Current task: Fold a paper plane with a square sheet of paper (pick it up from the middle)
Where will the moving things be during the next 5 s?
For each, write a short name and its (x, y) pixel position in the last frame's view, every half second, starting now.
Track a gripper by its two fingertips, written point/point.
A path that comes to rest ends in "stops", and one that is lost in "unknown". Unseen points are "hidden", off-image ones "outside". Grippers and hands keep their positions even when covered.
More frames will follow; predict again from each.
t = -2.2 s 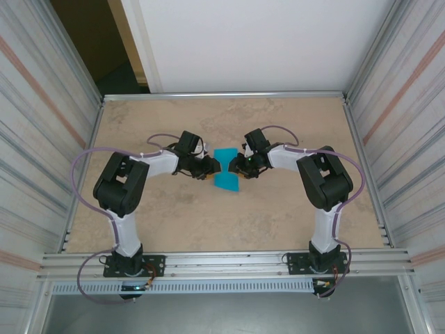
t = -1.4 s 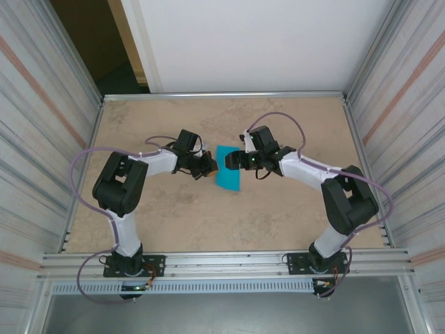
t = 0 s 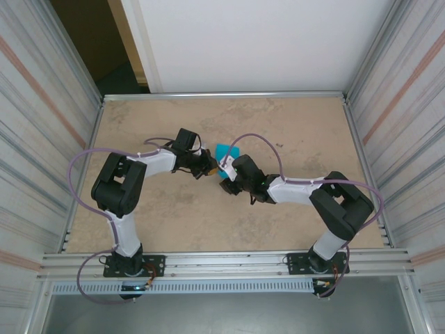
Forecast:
teal folded paper: (226, 166) (226, 167) (225, 171) (224, 176) stops
robot's left gripper: (219, 169)/(219, 169) (219, 169)/(220, 169) (205, 161)/(209, 156) (218, 162)/(221, 160) (217, 170)/(219, 169) (217, 170)/(219, 169) (218, 170)/(219, 169) (219, 170)/(220, 169) (219, 170)/(220, 169) (219, 169)/(220, 169) (212, 165)/(217, 163)
robot's right gripper: (223, 180)/(230, 173) (225, 178)/(226, 177) (225, 182)/(225, 182) (221, 187)/(221, 187) (221, 194)/(221, 194) (224, 188)/(224, 188) stops

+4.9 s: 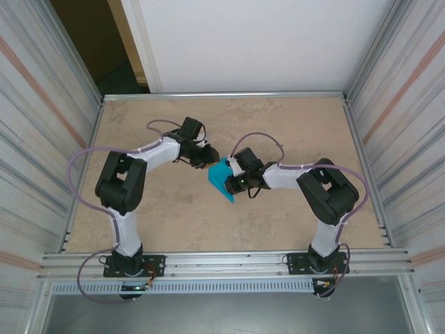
robot's left gripper: (215, 164)/(219, 162) (209, 175)/(213, 171) (222, 181)/(223, 180) (223, 181)/(223, 180) (220, 184)/(221, 184) (220, 184)/(221, 184) (220, 185)/(221, 185) (220, 185)/(220, 185) (221, 184)/(222, 184) stops
robot's right gripper: (227, 186)/(227, 186) (228, 186)/(228, 186) (227, 186)/(227, 186) (227, 186)/(227, 186) (227, 185)/(227, 185) (226, 185)/(226, 185) (226, 185)/(227, 185) (231, 174)/(238, 174) (224, 186)/(225, 186) (224, 188)/(225, 188) (225, 189)/(226, 189)

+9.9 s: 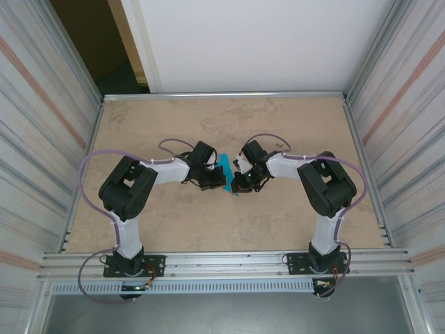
robot's left gripper: (225, 185)/(226, 185) (216, 183)/(216, 182) (197, 175)/(198, 175) (218, 180)/(218, 180) (219, 182)/(219, 182) (219, 181)/(219, 181) (218, 181)/(219, 181) (219, 181)/(219, 181) (219, 181)/(219, 181) (219, 180)/(219, 179) (205, 168)/(210, 165)
robot's right gripper: (233, 192)/(233, 192) (232, 191)/(232, 191) (231, 191)/(232, 191) (231, 191)/(231, 191) (230, 191)/(231, 191) (224, 188)/(224, 188) (229, 191)/(229, 191) (228, 187)/(228, 187) (227, 187)/(227, 187) (240, 192)/(242, 192) (227, 178)/(232, 178)

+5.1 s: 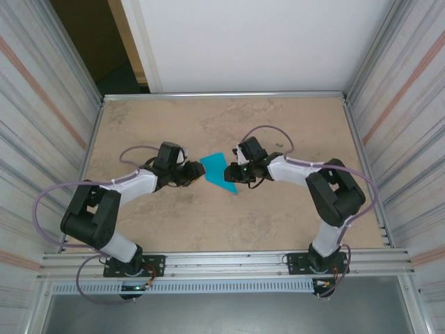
teal folded paper: (217, 173) (217, 172) (216, 172) (216, 172) (217, 172) (217, 172) (217, 172) (217, 171) (217, 171) (216, 168) (210, 166)
robot's left gripper: (200, 176)/(205, 172) (201, 180)/(207, 175) (205, 182)/(209, 178) (205, 182)/(209, 178) (204, 182)/(209, 178) (207, 182)/(211, 178) (207, 180)/(212, 175) (211, 174)/(214, 170) (212, 174)/(213, 172) (211, 170)/(212, 169) (208, 166)/(209, 166)
robot's right gripper: (225, 177)/(230, 178) (227, 178)/(231, 179) (228, 178)/(230, 179) (224, 172)/(227, 173) (223, 174)/(226, 175) (225, 175)/(228, 176) (225, 175)/(228, 176) (225, 175)/(228, 176) (225, 175)/(228, 176) (228, 168)/(237, 168) (219, 179)/(228, 175)

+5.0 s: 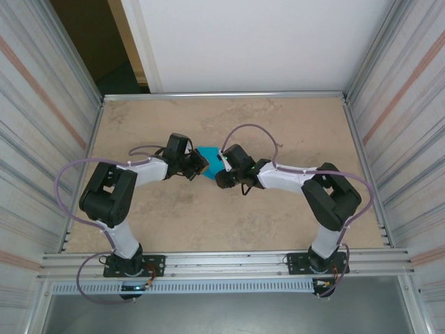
robot's left gripper: (208, 166)/(209, 166) (208, 165)/(208, 165) (208, 165)/(209, 165) (208, 166)/(208, 166) (208, 167)/(209, 167) (207, 168)/(209, 166) (186, 158)/(191, 152) (201, 171)/(207, 164) (207, 172)/(213, 166) (211, 169)/(217, 164) (210, 172)/(217, 167)
robot's right gripper: (219, 178)/(228, 174) (217, 180)/(224, 177) (217, 180)/(223, 177) (217, 179)/(224, 175) (215, 180)/(222, 176) stops

